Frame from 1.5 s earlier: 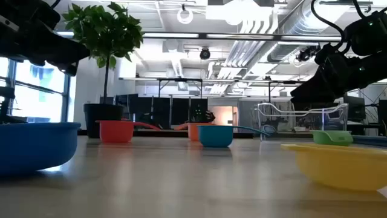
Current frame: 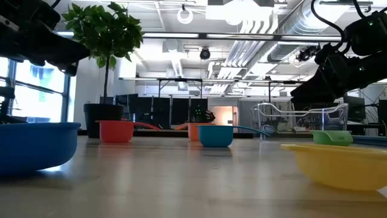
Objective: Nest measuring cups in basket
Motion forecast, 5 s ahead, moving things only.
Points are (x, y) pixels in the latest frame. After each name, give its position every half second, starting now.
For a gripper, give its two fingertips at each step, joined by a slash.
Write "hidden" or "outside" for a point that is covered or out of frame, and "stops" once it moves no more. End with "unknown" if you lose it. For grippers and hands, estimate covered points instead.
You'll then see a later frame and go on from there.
robot's left gripper: (90, 53)/(86, 50) (90, 53)/(86, 50) (90, 53)/(86, 50) (90, 53)/(86, 50) (90, 54)/(87, 49) (91, 55)/(89, 50) (91, 55)/(89, 50) (92, 55)/(89, 50) (94, 50)/(91, 45) (98, 36)/(96, 30) outside

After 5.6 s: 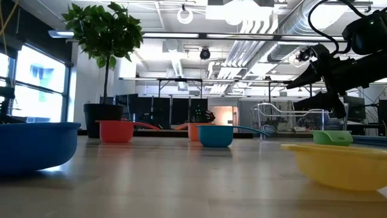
orange measuring cup: (198, 131) (198, 131) (198, 131) (198, 131) (198, 131) (198, 131) (198, 131) (198, 131) (198, 131) (194, 131) (197, 114)
robot's left gripper: outside outside outside outside (206, 41)/(207, 40) (210, 74)/(211, 74) (209, 100)/(210, 101) (205, 118)/(206, 119) (200, 126)/(202, 129) (200, 129)/(200, 129) (204, 122)/(204, 122)
robot's right gripper: (286, 89)/(293, 105) (286, 89)/(293, 105) (286, 88)/(293, 105) (285, 82)/(291, 99) (285, 44)/(286, 63) (279, 26)/(284, 40) (267, 38)/(275, 50) (264, 42)/(272, 54) stops

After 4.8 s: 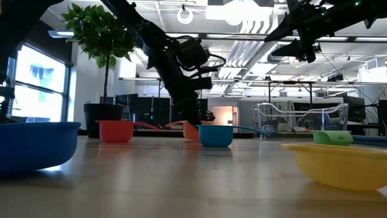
orange measuring cup: (194, 130) (201, 91) (203, 39) (181, 14) (176, 7) (193, 30) (197, 81) (195, 113) (192, 120) (192, 131) (196, 134)
robot's left gripper: (201, 128)/(201, 128) (209, 100)/(209, 100) (208, 31)/(208, 31) outside outside (212, 3)/(212, 2) (221, 75)/(221, 74) (217, 108)/(217, 108) (214, 110)/(214, 110) (209, 114)/(212, 113) (211, 106)/(214, 101)
robot's right gripper: (264, 41)/(271, 54) (261, 30)/(266, 45) outside/(263, 3) outside outside outside outside/(263, 0) outside outside outside outside

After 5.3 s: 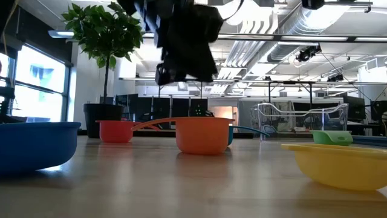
orange measuring cup: (197, 134) (197, 134) (197, 134) (197, 134) (197, 134) (197, 134) (197, 134) (197, 133) (198, 112) (222, 56) (294, 15)
robot's left gripper: (209, 79)/(212, 74) (189, 12)/(190, 8) (143, 8)/(143, 5) (130, 8)/(129, 6) (130, 10)/(130, 7) (130, 10)/(130, 7) (130, 10)/(130, 7) (130, 10)/(130, 7) (130, 10)/(130, 7) (124, 14)/(124, 11) (125, 14)/(125, 11)
robot's right gripper: outside outside/(278, 25) (246, 29)/(274, 56) (234, 70)/(266, 95) (213, 87)/(242, 113) (209, 106)/(237, 130) (210, 119)/(239, 140) (218, 126)/(232, 135) (225, 131)/(226, 132) (228, 66)/(228, 66) (289, 27)/(289, 27)

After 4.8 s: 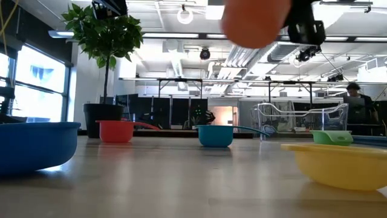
orange measuring cup: (254, 13) (353, 17) (384, 18) hidden hidden hidden hidden hidden hidden hidden hidden
robot's right gripper: (259, 34)/(260, 34) (332, 34)/(332, 34) outside outside outside outside outside outside outside outside outside

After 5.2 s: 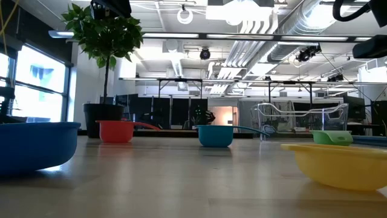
orange measuring cup: hidden hidden hidden hidden hidden hidden hidden hidden (364, 105) (326, 113) (314, 114)
purple measuring cup: hidden hidden hidden hidden hidden hidden hidden hidden (362, 127) (324, 129) (314, 129)
robot's right gripper: outside outside outside outside outside outside outside outside (381, 116)/(381, 116) (326, 118)/(326, 118) (321, 118)/(324, 118)

